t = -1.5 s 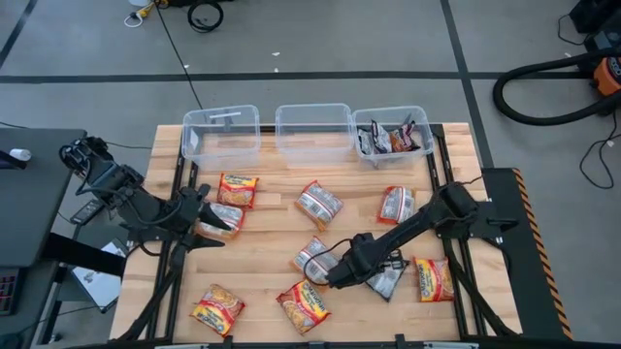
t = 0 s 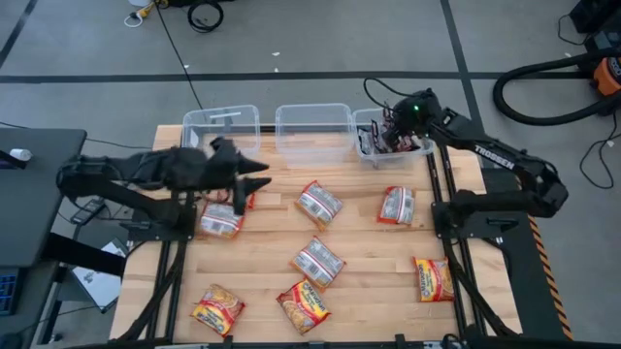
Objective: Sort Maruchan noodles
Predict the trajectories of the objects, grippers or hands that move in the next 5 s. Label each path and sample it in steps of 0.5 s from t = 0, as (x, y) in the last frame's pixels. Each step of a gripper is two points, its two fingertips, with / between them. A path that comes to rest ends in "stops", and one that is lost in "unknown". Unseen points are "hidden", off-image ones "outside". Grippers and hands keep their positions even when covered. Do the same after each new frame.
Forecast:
robot's left gripper: (270, 166)/(273, 178) (282, 143)/(286, 154) (281, 136)/(285, 146) (279, 138)/(283, 148) (276, 137)/(281, 148) (273, 141)/(277, 153) (274, 143)/(278, 154) (274, 147)/(277, 157) (262, 143)/(265, 152) stops
robot's right gripper: (391, 120)/(391, 120) (393, 130)/(393, 129) (400, 133)/(401, 133) (401, 137)/(408, 134) (407, 150)/(414, 143) (406, 154)/(411, 149) (416, 141)/(417, 140) (409, 151)/(410, 150) (381, 150)/(385, 144) (364, 149)/(365, 142) (367, 152)/(367, 144)

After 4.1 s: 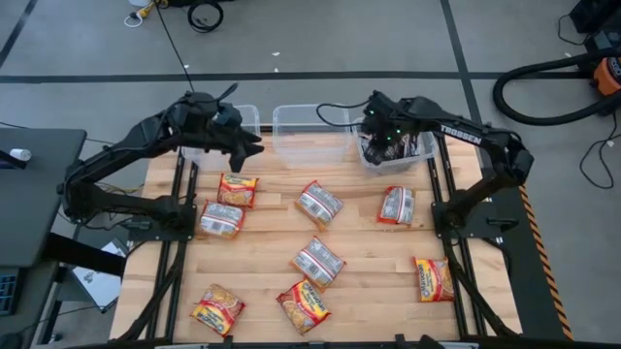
robot's left gripper: (261, 140)/(265, 149) (262, 144)/(265, 154) (263, 144)/(266, 153) (264, 142)/(268, 151) (264, 142)/(268, 151) (264, 143)/(268, 152) (266, 142)/(269, 153) (256, 147)/(257, 159) (231, 155)/(230, 168) (230, 159)/(229, 172) (229, 160)/(229, 173)
robot's right gripper: (373, 148)/(377, 142) (364, 148)/(364, 141) (368, 151)/(368, 143) (365, 160)/(366, 152) (367, 153)/(367, 152) (376, 150)/(376, 149) (370, 156)/(370, 152) (339, 211)/(340, 206) (311, 222)/(313, 213) (340, 222)/(341, 213) (301, 215)/(304, 207)

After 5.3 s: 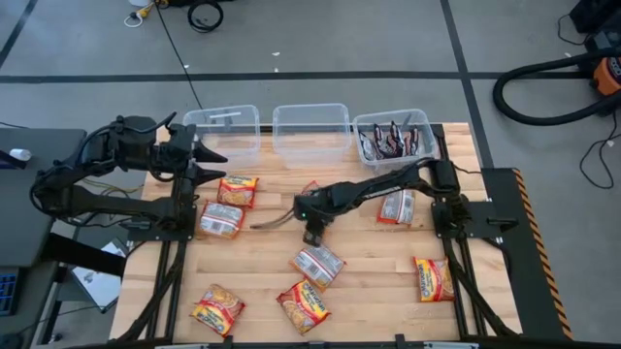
orange noodle packet with white label: (319, 205) (319, 205) (324, 208) (344, 220) (346, 221) (336, 220) (318, 194) (300, 151) (286, 119) (288, 129) (296, 132)
robot's left gripper: (227, 161)/(227, 174) (225, 161)/(225, 174) (225, 161)/(225, 174) (224, 161)/(224, 174) (225, 161)/(224, 174) (224, 161)/(224, 174) (223, 162)/(222, 175) (224, 160)/(223, 173) (224, 156)/(224, 169) (223, 146)/(225, 158) (223, 143)/(225, 155)
robot's right gripper: (310, 230)/(313, 222) (327, 222)/(330, 213) (299, 203)/(303, 196) (325, 237)/(327, 228) (332, 211)/(343, 205) (324, 218)/(330, 214) (301, 210)/(301, 210) (284, 136)/(284, 136) (284, 118)/(284, 118) (283, 133)/(283, 133) (291, 136)/(291, 136)

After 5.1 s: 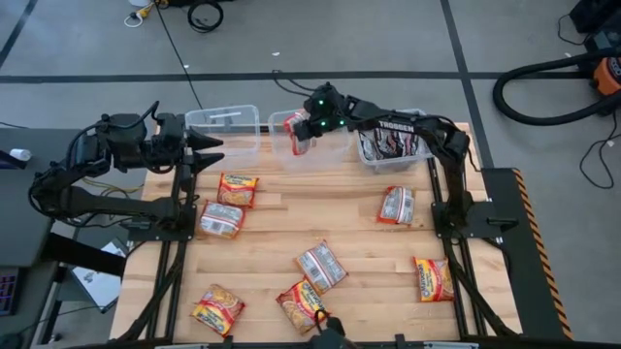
black and silver noodle packet: (409, 142) (412, 142) (415, 142) stops
orange noodle packet with white label: (298, 133) (314, 134) (330, 135) (345, 137) (343, 138) (341, 140) (337, 143) (332, 147) stops
clear plastic bin with dark packets: (394, 140) (397, 140) (399, 140) (402, 141) (404, 141) stops
clear plastic bin: (310, 137) (314, 137) (319, 138) (323, 139) (326, 138) stops
robot's right gripper: (294, 134)/(294, 134) (304, 133)/(304, 133) (328, 136)/(328, 136) (347, 135)/(347, 135) (347, 139)/(349, 138) (345, 139)/(351, 136) (321, 138)/(328, 136) (313, 142)/(320, 139) (314, 142)/(321, 142) (322, 153)/(331, 150) (324, 157)/(330, 154)

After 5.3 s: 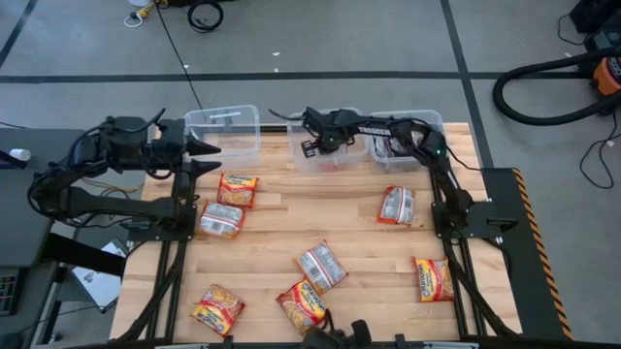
orange noodle packet with white label: (329, 147) (302, 135) (301, 137) stops
orange noodle packet with white label: (397, 206) (397, 206) (397, 206) (397, 206) (397, 206) (397, 206) (396, 206) (384, 195) (356, 170) (327, 145) (310, 131)
robot's left gripper: (221, 151)/(223, 164) (212, 149)/(213, 162) (212, 150)/(213, 162) (212, 148)/(213, 160) (212, 149)/(213, 162) (213, 162)/(212, 175) (213, 162)/(212, 175) (213, 162)/(212, 175) (213, 162)/(212, 175) (224, 153)/(223, 166) (224, 149)/(225, 161)
robot's right gripper: (323, 151)/(323, 151) (301, 132)/(301, 132) (305, 138)/(306, 138) (301, 131)/(306, 130) (359, 182)/(365, 177) (384, 204)/(399, 202) (381, 200)/(396, 201) (385, 203)/(387, 203) (331, 161)/(331, 161) (307, 119)/(307, 119) (311, 127)/(312, 127)

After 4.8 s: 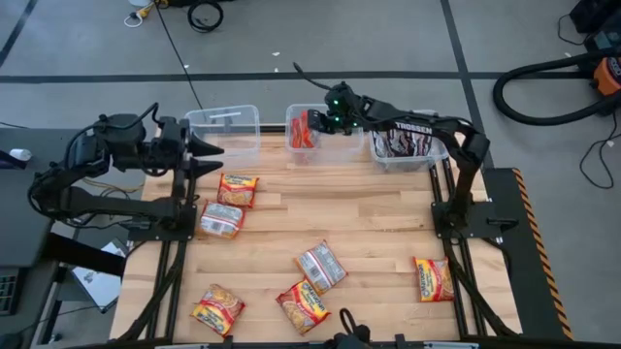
orange noodle packet with white label: (321, 268) (321, 268) (321, 268) (321, 268) (321, 268) (321, 267) (321, 267) (319, 264) (317, 260) (316, 257) (321, 240)
robot's left gripper: (225, 151)/(225, 163) (225, 149)/(226, 161) (225, 149)/(226, 161) (224, 155)/(225, 167) (221, 190)/(221, 200) (233, 243)/(231, 253) (234, 248)/(232, 259) (230, 247)/(227, 258) (226, 237)/(224, 248) (221, 228)/(219, 239) (219, 219)/(216, 230)
robot's right gripper: (311, 127)/(311, 127) (311, 131)/(311, 131) (312, 134)/(314, 134) (310, 125)/(315, 126) (306, 122)/(311, 121) (293, 194)/(297, 189) (318, 305)/(321, 300) (344, 263)/(347, 257) (306, 232)/(311, 228) (327, 274)/(330, 269) (331, 218)/(335, 213)

